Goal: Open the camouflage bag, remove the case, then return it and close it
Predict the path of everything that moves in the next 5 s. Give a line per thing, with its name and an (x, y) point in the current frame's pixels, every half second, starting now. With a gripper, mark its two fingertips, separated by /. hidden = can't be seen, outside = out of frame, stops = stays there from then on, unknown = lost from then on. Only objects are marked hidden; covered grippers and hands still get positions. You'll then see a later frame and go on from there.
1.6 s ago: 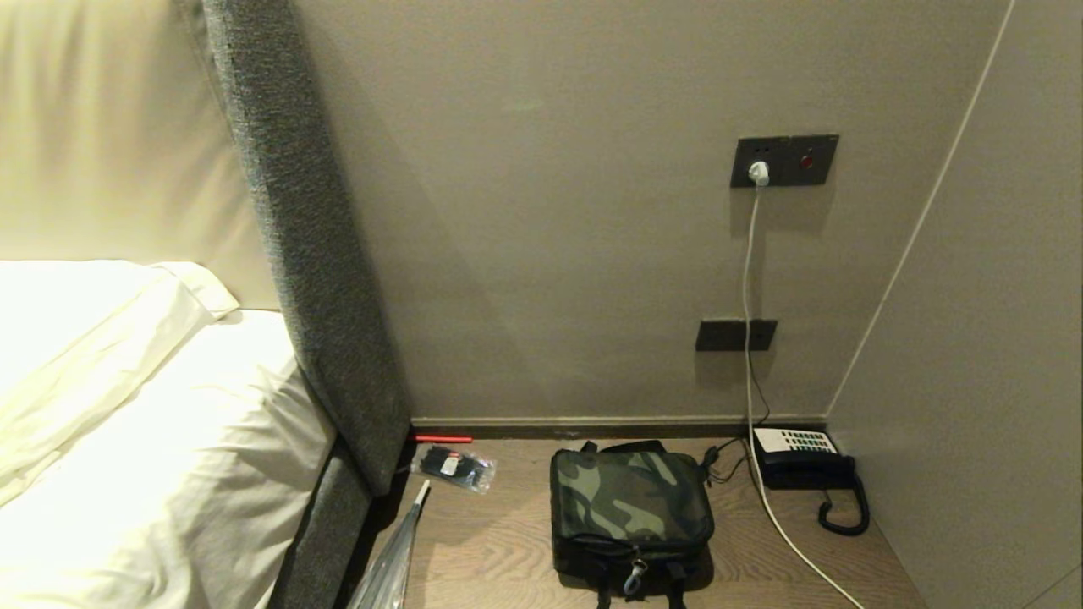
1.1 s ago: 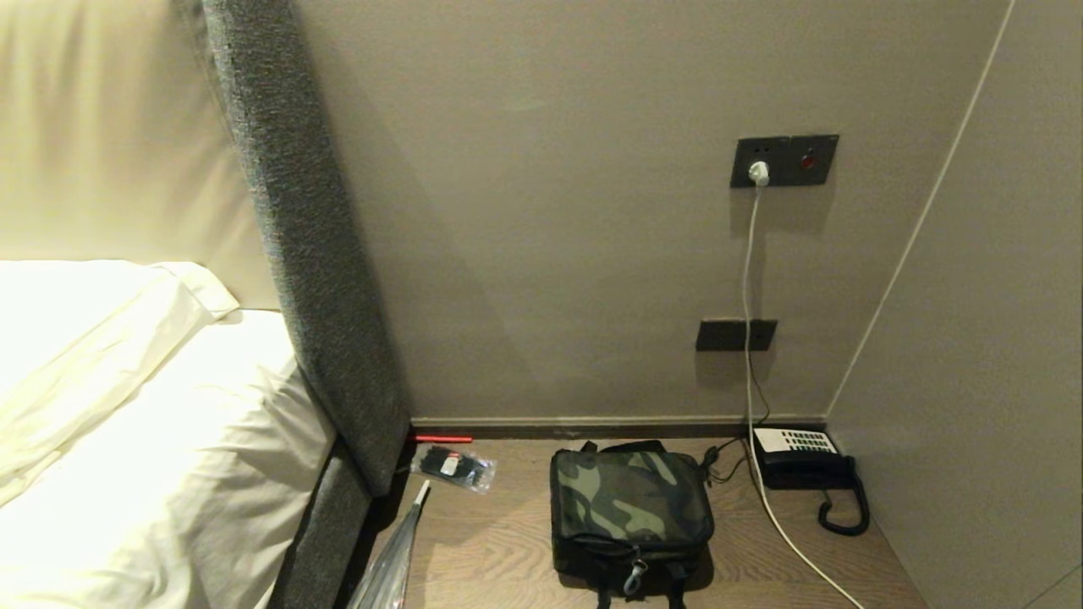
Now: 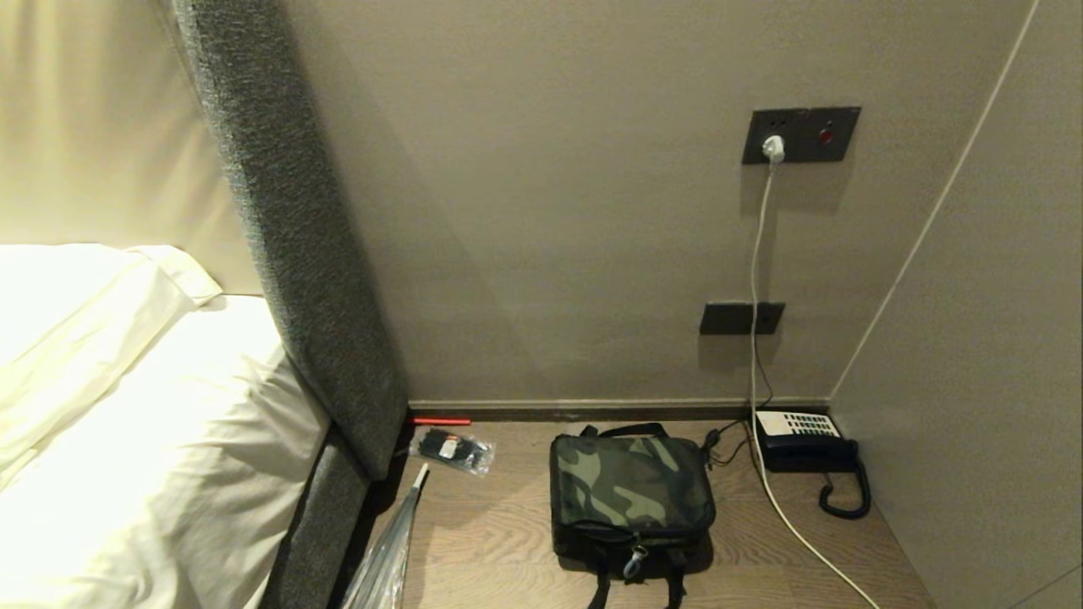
camouflage bag: (631, 501) (633, 477) (634, 453) (638, 432) (642, 411) (647, 390) (654, 368) (659, 354) stops

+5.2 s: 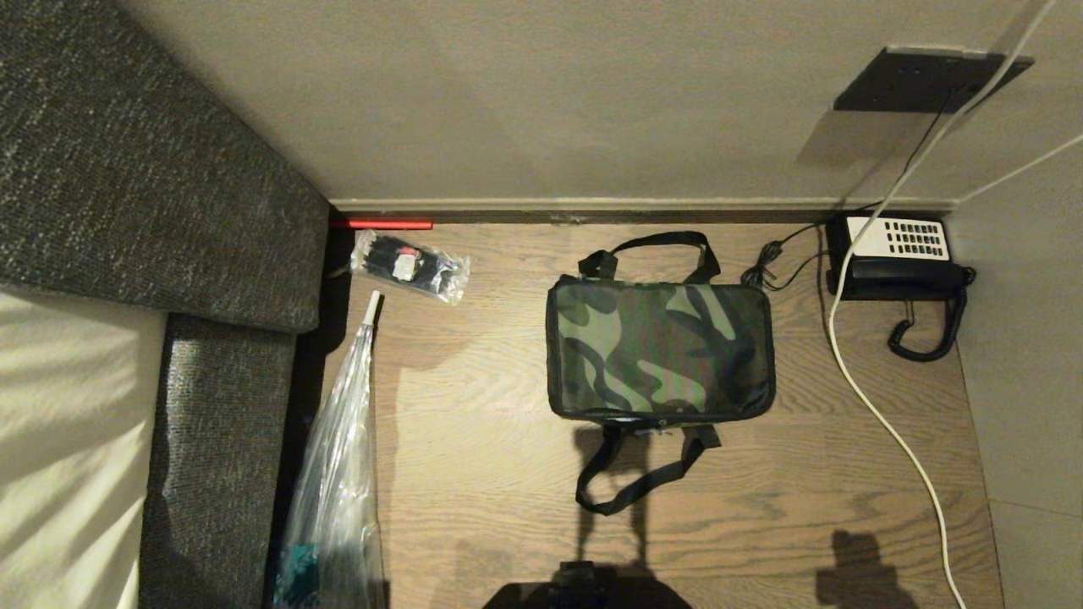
robot's right gripper: outside outside outside outside outside outside outside outside (942, 508)/(944, 508) (766, 486)/(767, 485) (708, 496)/(733, 484)

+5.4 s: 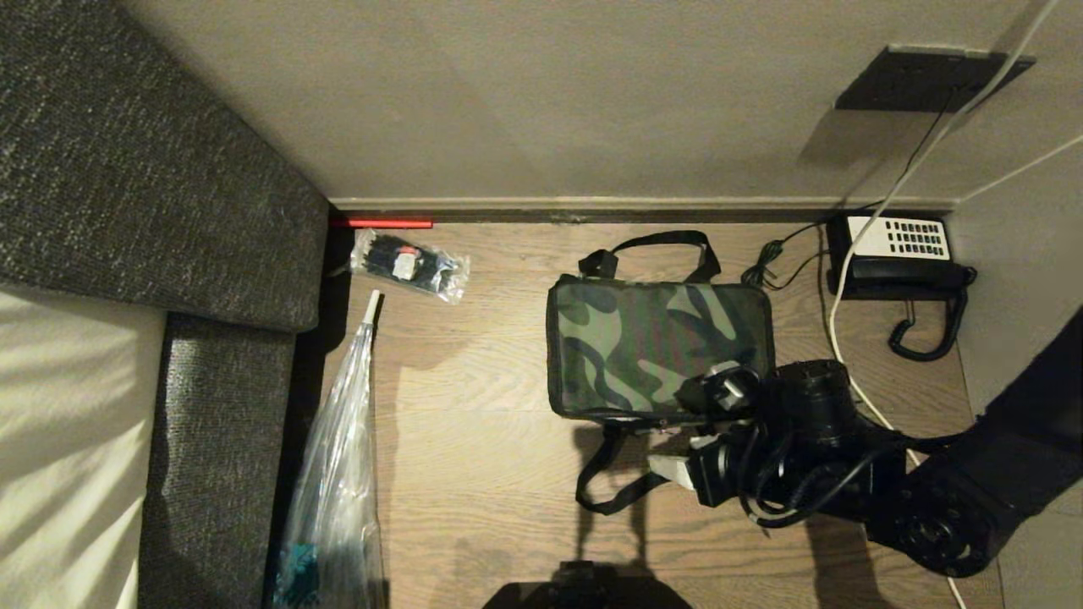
robot's right gripper: (651, 474)/(691, 452) (632, 489)/(677, 459) (633, 467)/(679, 436) (633, 463)/(681, 433) (650, 453)/(663, 445) (653, 444)/(654, 443) (679, 456)/(680, 455) (695, 457)/(696, 456) (707, 460)/(708, 459) (719, 460)/(720, 459) (736, 462)/(738, 461)

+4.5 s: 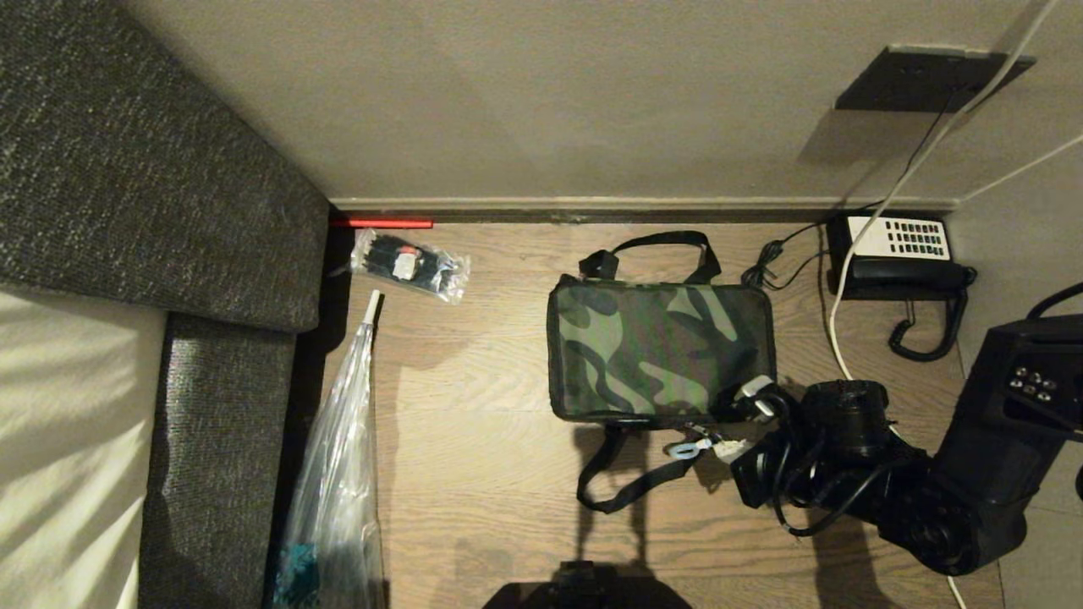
robot's right gripper: (721, 460)/(722, 459) (737, 461)/(739, 460) (752, 459)/(753, 458) (771, 456)/(773, 456) (791, 455)/(792, 454) (807, 448)/(808, 447) (810, 435)/(812, 434) (813, 430)/(814, 430) (817, 423)/(819, 422) (815, 404)/(817, 403) (814, 392)/(815, 392)

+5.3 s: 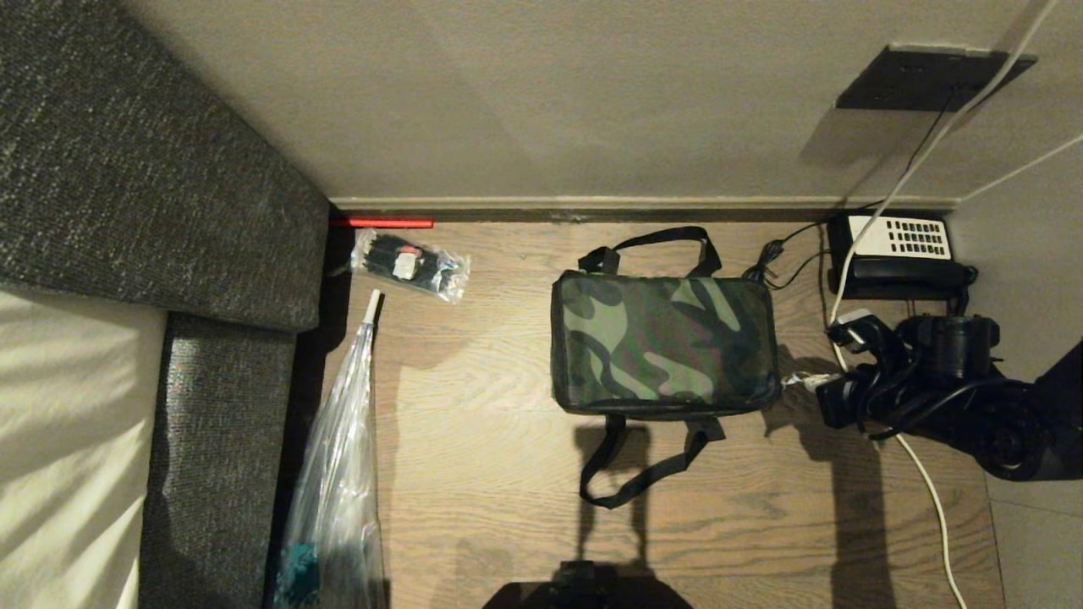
robot's right gripper: (813, 385)/(814, 385) (810, 379)/(812, 379) (806, 376)/(807, 376) (799, 366)/(800, 366) (798, 357)/(799, 357) (796, 348)/(797, 347) (794, 342)/(795, 341) (792, 343)/(794, 342) (784, 339)/(785, 338) stops

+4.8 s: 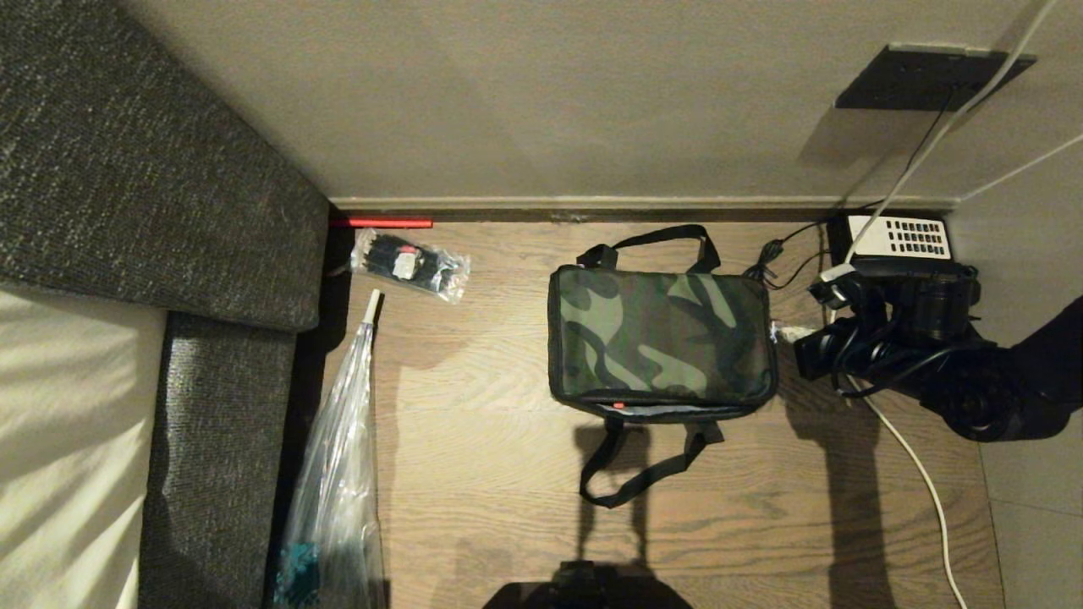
robot's right gripper: (785, 336)/(787, 335) (791, 328)/(793, 327) (794, 316)/(796, 315) (795, 309)/(797, 309) (795, 303)/(797, 302) (794, 291)/(795, 291) (793, 284)/(794, 284) (791, 285)/(792, 284) (775, 305)/(809, 291) (806, 351)/(843, 340) (819, 373)/(820, 374)

